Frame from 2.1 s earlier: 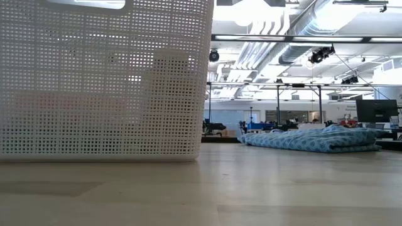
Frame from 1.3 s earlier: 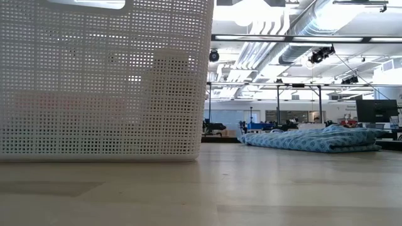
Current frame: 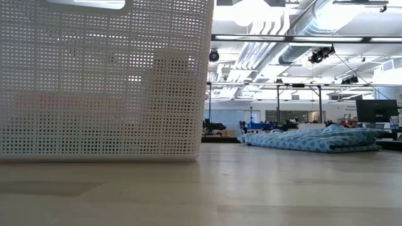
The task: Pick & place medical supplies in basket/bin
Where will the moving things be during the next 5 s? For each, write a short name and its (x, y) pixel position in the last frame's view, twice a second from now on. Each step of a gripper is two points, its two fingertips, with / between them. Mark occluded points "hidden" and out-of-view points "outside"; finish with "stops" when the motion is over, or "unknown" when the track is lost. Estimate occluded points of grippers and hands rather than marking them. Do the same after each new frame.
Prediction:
robot's left gripper: outside (158, 42)/(159, 34) (168, 85)/(169, 80) (176, 110)/(178, 106) (177, 103)/(178, 96) (168, 91)/(164, 84) (167, 57)/(164, 47) (173, 7)/outside outside outside outside

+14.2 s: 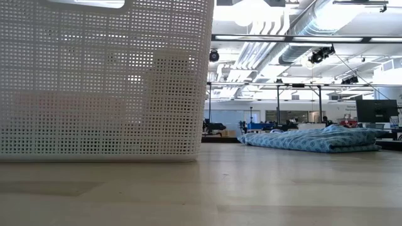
robot's left gripper: outside outside outside outside outside outside outside (143, 69)/(140, 62) (147, 97)/(145, 92) (146, 109)/(144, 104) (149, 100)/(148, 94)
robot's right gripper: outside outside outside outside outside outside outside/(269, 0) outside/(270, 0) outside/(270, 1) outside/(269, 4) outside/(268, 5)

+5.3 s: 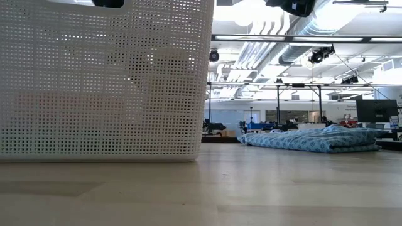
robot's left gripper: (146, 89)/(145, 80) (126, 44)/(128, 30) outside outside outside outside outside outside outside outside outside
robot's right gripper: outside/(268, 5) outside/(267, 5) outside/(265, 6) outside/(267, 7) outside/(263, 12) outside/(262, 13) outside/(263, 12) outside/(262, 13) outside/(262, 13) outside/(265, 13) outside/(267, 15)

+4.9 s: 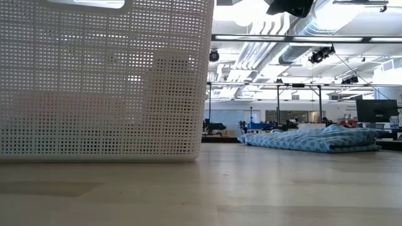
white perforated plastic basket: (102, 79) (110, 80) (116, 80) stops
robot's left gripper: outside outside outside outside outside outside (125, 3)/outside (100, 49)/(108, 46) (86, 60)/(102, 59) (79, 60)/(108, 56) (113, 13)/outside
robot's right gripper: outside/(267, 15) outside/(267, 15) outside/(266, 16) outside/(266, 16) outside/(266, 16) outside/(264, 15) outside/(264, 15) outside/(261, 16) outside/(260, 15) outside/(260, 15) outside/(258, 12)

